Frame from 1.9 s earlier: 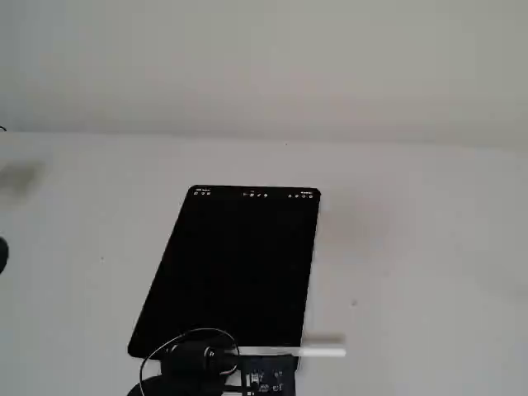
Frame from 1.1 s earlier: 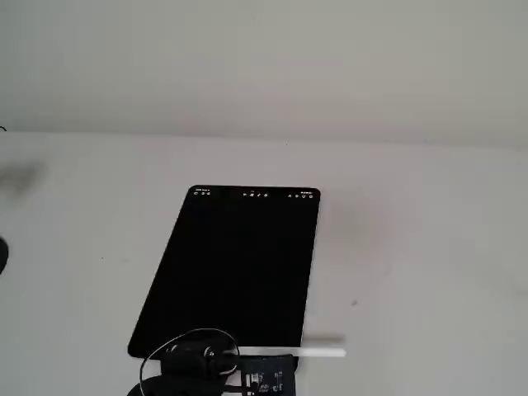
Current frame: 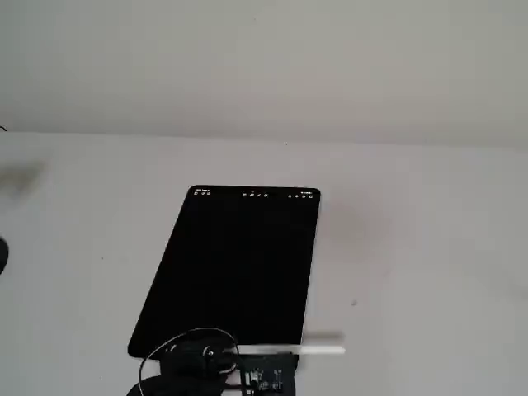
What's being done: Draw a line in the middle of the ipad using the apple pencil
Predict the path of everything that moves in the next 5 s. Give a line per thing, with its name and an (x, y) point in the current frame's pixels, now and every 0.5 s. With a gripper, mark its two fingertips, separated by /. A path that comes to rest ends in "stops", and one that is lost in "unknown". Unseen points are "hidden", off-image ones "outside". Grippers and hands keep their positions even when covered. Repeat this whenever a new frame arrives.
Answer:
white Apple Pencil: (262, 349) (248, 286) (234, 223) (233, 182) (253, 175) (258, 176) (258, 177) (254, 185) (248, 196) (242, 210) (237, 226)
black robot gripper: (225, 338)/(224, 355) (221, 289)/(225, 300) (217, 239)/(226, 245) (223, 207)/(236, 209) (245, 201)/(257, 203) (250, 202)/(262, 203) (250, 203)/(262, 204) (247, 210)/(260, 211) (243, 222)/(255, 223) (238, 237)/(251, 237) (234, 253)/(246, 252)

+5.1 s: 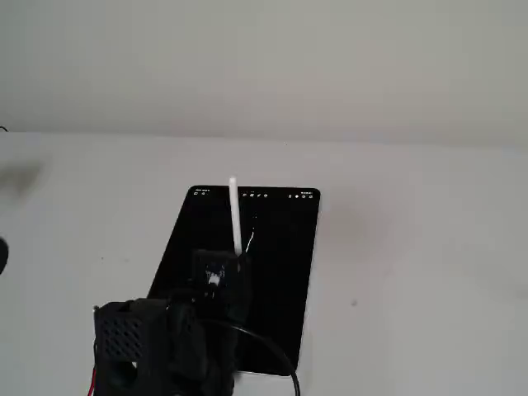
white Apple Pencil: (236, 229) (236, 231) (235, 233) (236, 229) (241, 205) (260, 186) (286, 247) (276, 299) (276, 323) (276, 346) (276, 346)
black robot gripper: (233, 256)/(245, 255) (232, 258)/(245, 256) (232, 259)/(244, 258) (232, 255)/(244, 254) (232, 228)/(244, 230) (243, 206)/(255, 212) (247, 244)/(252, 261) (229, 287)/(232, 305) (236, 309)/(236, 328) (243, 332)/(240, 350) (243, 332)/(240, 350)

